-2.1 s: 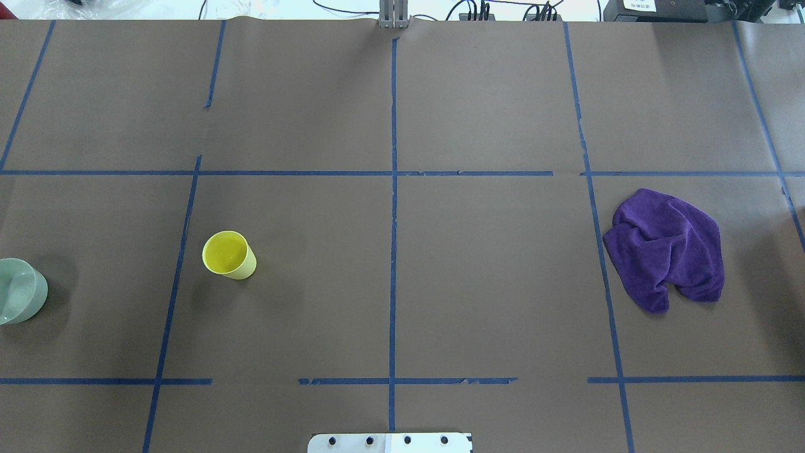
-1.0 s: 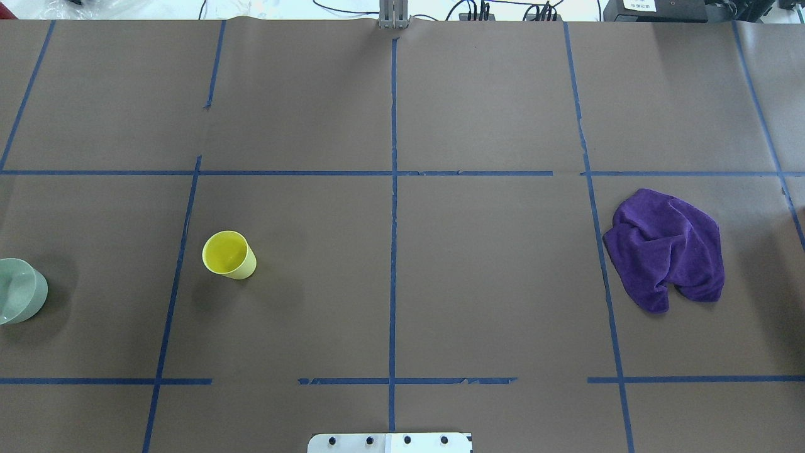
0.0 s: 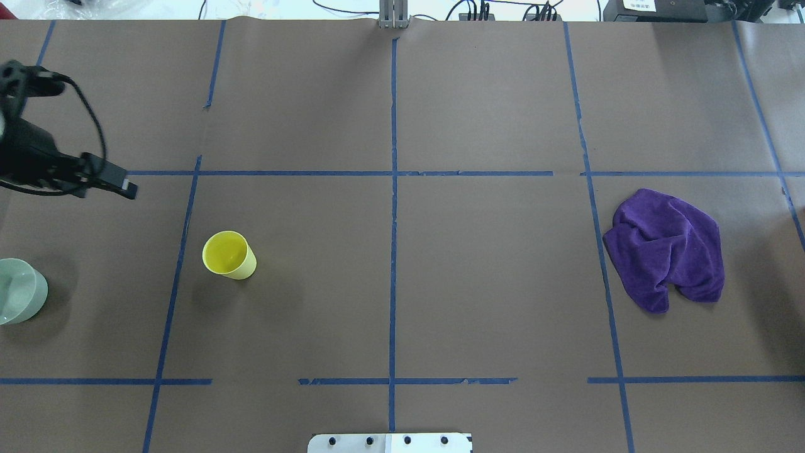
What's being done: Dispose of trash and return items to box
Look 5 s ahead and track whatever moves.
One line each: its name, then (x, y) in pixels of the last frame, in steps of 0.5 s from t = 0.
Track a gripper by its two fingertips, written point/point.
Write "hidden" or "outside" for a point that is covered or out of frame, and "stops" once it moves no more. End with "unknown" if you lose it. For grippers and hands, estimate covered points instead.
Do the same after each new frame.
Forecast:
yellow cup: (229, 255) (229, 255) (229, 255) (229, 255) (231, 255) (218, 244) (106, 174) hidden hidden hidden hidden
robot's left gripper: (83, 191)/(130, 194) (177, 219)/(223, 221) (182, 232)/(225, 234) (190, 247)/(229, 249) (203, 262)/(229, 264) (215, 256)/(217, 256) (85, 180)/(87, 180) outside outside outside outside
robot's right gripper: outside outside outside outside outside outside (784, 199)/outside (710, 220)/(744, 216) (678, 229)/(714, 227) (677, 229)/(712, 229) (658, 229)/(696, 232)

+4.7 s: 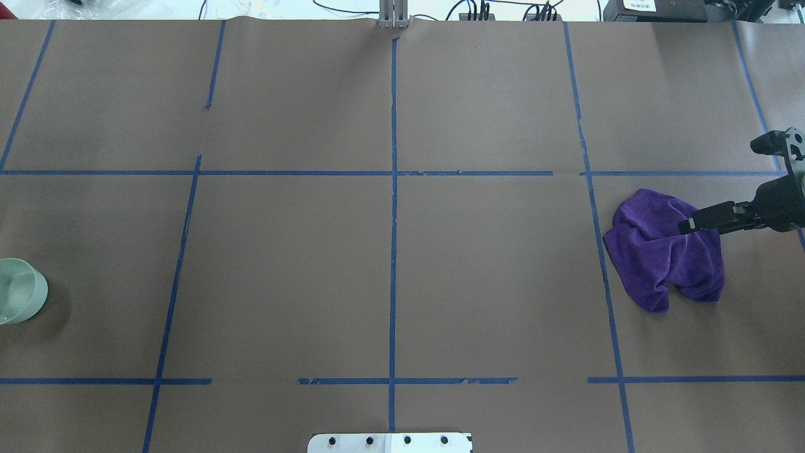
robot's left gripper: outside outside outside outside outside outside outside/(4, 201) outside outside/(13, 257) (8, 276)/(46, 274) (21, 284)/(56, 282)
robot's right gripper: (671, 229)/(707, 229) (650, 230)/(690, 233) (648, 236)/(685, 238) (662, 240)/(674, 241) (714, 209)/(715, 209) outside outside outside outside outside outside

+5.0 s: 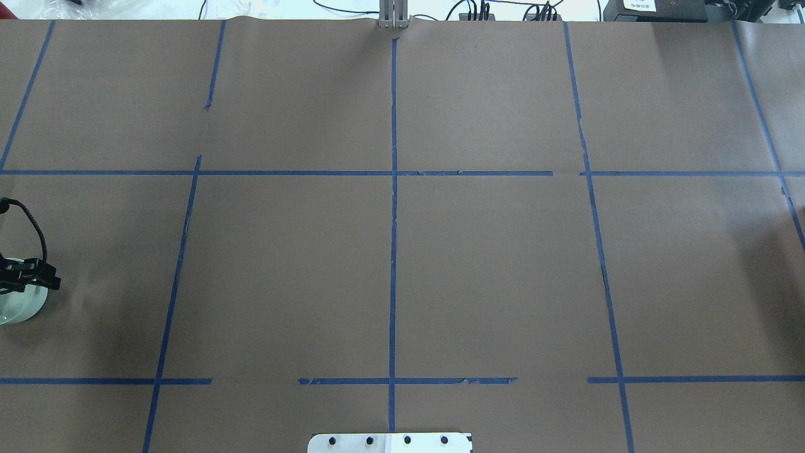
robot's left gripper: (21, 284)/(56, 282) (24, 287)/(53, 286) (41, 282)/(45, 282) (36, 239)/(38, 239) outside outside outside outside outside outside outside
robot's right gripper: outside outside outside outside outside (804, 162)/outside outside outside outside outside (803, 174)/outside

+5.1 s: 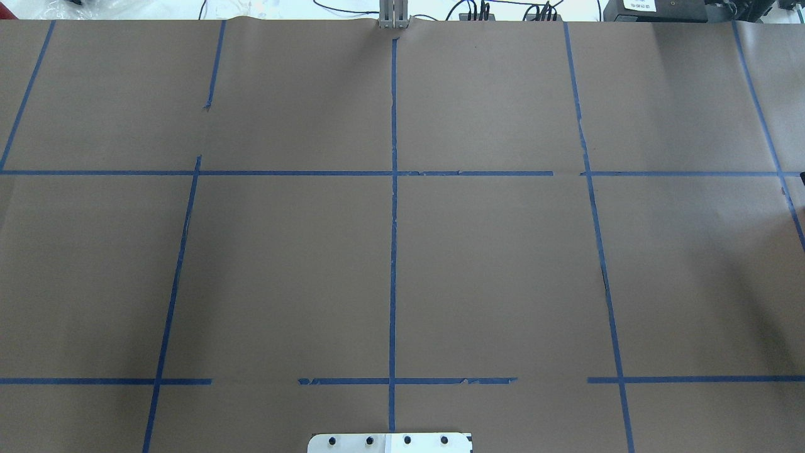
robot's right gripper: (799, 183)/outside outside outside outside outside outside outside outside outside stops

